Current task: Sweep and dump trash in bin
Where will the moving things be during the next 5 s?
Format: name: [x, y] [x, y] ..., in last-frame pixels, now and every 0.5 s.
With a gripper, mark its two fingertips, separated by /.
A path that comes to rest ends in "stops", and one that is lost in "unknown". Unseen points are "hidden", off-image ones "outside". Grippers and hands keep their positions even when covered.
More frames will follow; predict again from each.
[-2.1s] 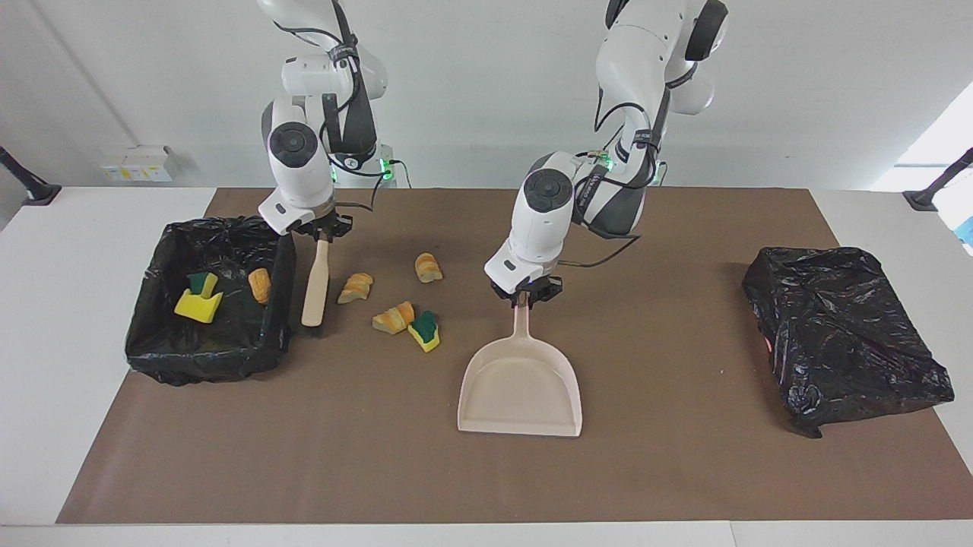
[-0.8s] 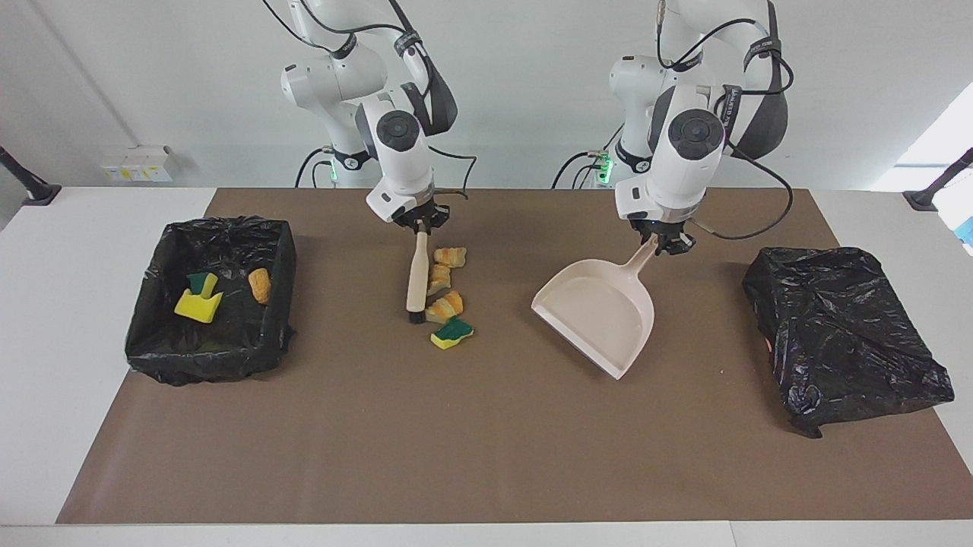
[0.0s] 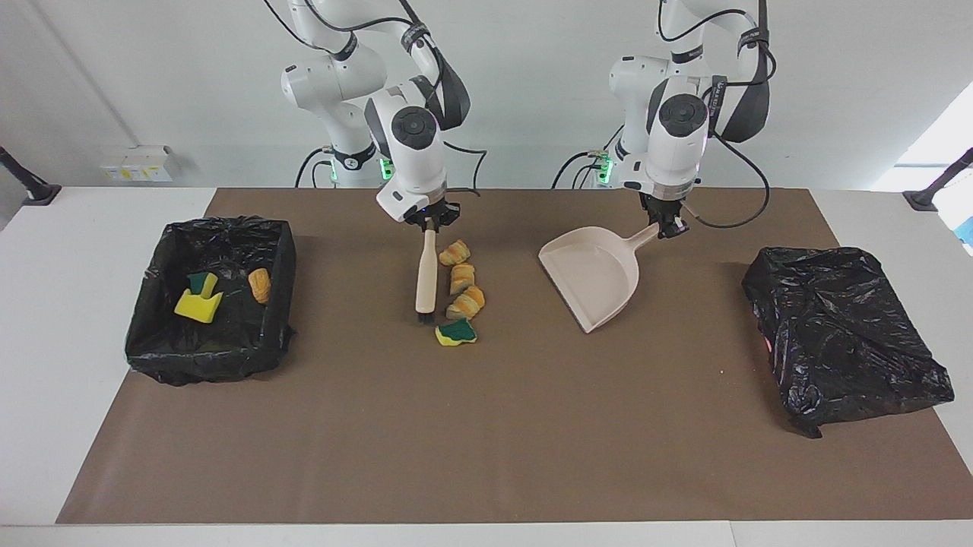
beige hand brush: [427, 272] [402, 296] [453, 307] [521, 278] [499, 261] [444, 239] [445, 234] [478, 253] [526, 257] [515, 248] [480, 242]
pale pink dustpan: [593, 275] [573, 274] [567, 277] [566, 277] [566, 277] [563, 276] [560, 275] [558, 274] [558, 274] [557, 276] [572, 285]
croissant piece: [462, 278] [462, 278] [462, 278] [462, 278] [462, 278] [462, 278] [472, 281] [494, 288] [549, 301] [556, 308] [577, 320]
croissant piece: [455, 254] [455, 254] [455, 254] [455, 254] [455, 254] [455, 254] [467, 257] [494, 262] [547, 263] [540, 266] [547, 271]
croissant piece: [465, 302] [466, 302] [478, 298] [553, 268] [570, 261] [568, 260] [565, 258] [563, 257] [564, 258] [561, 261] [575, 269]
green and yellow sponge: [456, 333] [458, 332] [484, 328] [562, 298] [579, 289] [577, 288] [574, 287] [572, 286] [576, 286] [575, 287] [592, 296]
robot's left gripper: [655, 227]/[663, 237] [636, 232]/[643, 241] [630, 237]/[637, 246] [629, 237]/[636, 246] [629, 237]/[636, 246] [628, 236]/[635, 246] [624, 235]/[630, 245] [622, 235]/[629, 245] [622, 235]/[629, 244] [617, 235]/[624, 245] [628, 241]/[637, 251]
robot's right gripper: [425, 230]/[436, 230] [386, 254]/[397, 253] [430, 268]/[440, 265] [501, 237]/[510, 233] [493, 211]/[503, 209] [443, 196]/[454, 198] [443, 190]/[452, 192] [476, 215]/[486, 217] [513, 219]/[523, 216] [507, 206]/[517, 204] [463, 197]/[474, 195]

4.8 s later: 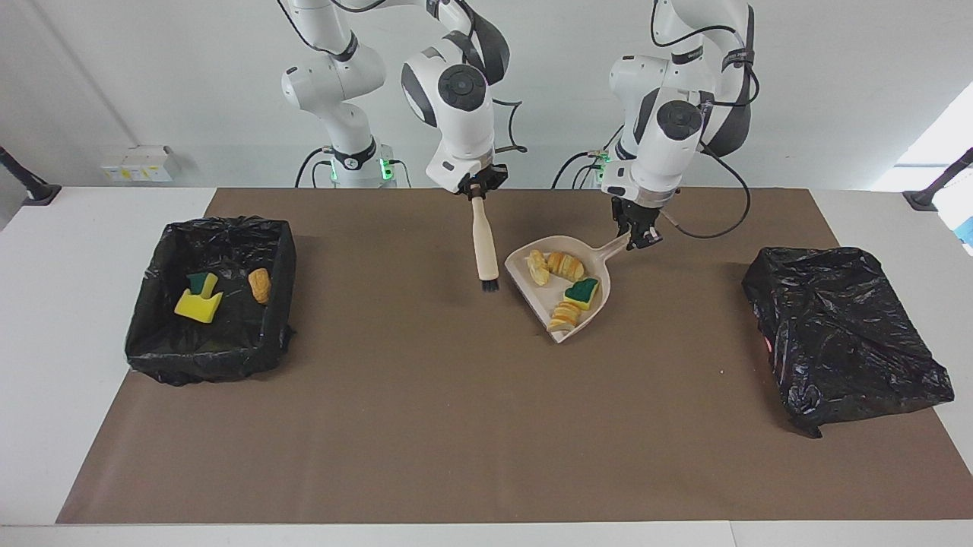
beige hand brush: [483, 242] [477, 242] [512, 240] [517, 235] stops
pale pink dustpan: [561, 283] [600, 289] [690, 280] [794, 271] [888, 263] [907, 278] [917, 280] [924, 277] [926, 275] [913, 270] [878, 256]
croissant piece: [564, 316] [610, 326] [707, 319] [814, 313] [915, 304] [919, 321] [819, 342] stops
croissant piece: [537, 267] [574, 277] [661, 267] [759, 261] [845, 261] [857, 281] [868, 356] stops
croissant piece: [566, 266] [600, 273] [685, 260] [786, 250] [871, 243] [884, 261] [844, 287] [832, 303] [825, 311] stops
green and yellow sponge: [581, 293] [620, 300] [713, 288] [818, 278] [914, 268] [930, 282] [920, 289] [906, 291] [882, 304] [860, 325] [861, 326]
robot's left gripper: [622, 239]/[630, 249] [651, 240]/[661, 249] [739, 218]/[751, 227] [861, 204]/[876, 214] [936, 186]/[954, 193] [970, 197]/outside outside outside outside outside [957, 162]/outside
robot's right gripper: [471, 198]/[482, 196] [465, 200]/[476, 199] [504, 204]/[513, 203] [490, 200]/[521, 199] [436, 195]/[479, 190] [336, 214]/[386, 204] [233, 223]/[290, 219] [212, 205]/[266, 206] stops

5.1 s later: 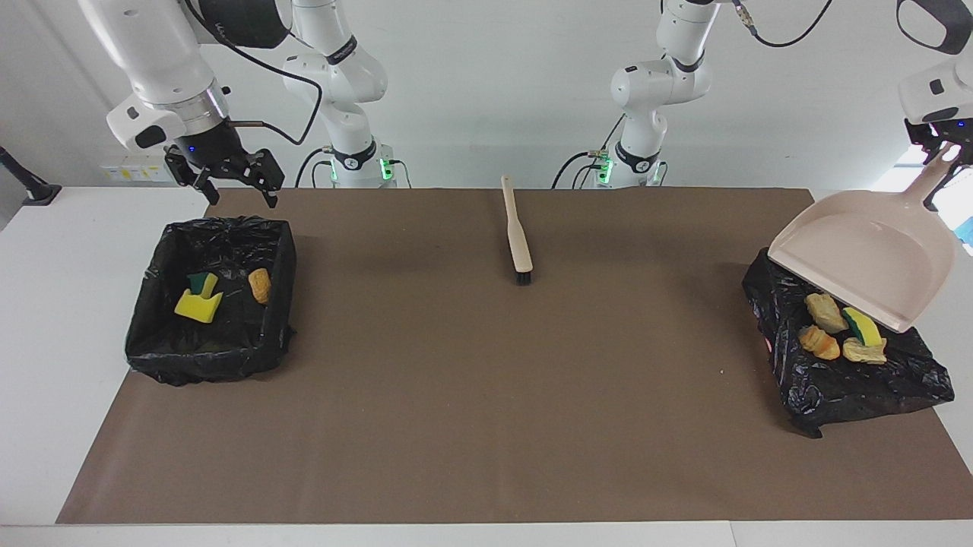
pale pink dustpan: [868, 252] [774, 275] [664, 301] [569, 325] [530, 357] [509, 358] stops
robot's left gripper: [926, 160]/[947, 167] [792, 182]/[811, 186] [671, 212]/[688, 215] [576, 241]/[591, 244] [520, 284]/[535, 285] [503, 284]/[516, 286] [502, 286]/[523, 288] [534, 289]/[575, 287] [627, 263]/[671, 260] [680, 219]/[728, 221] [715, 193]/[765, 196]

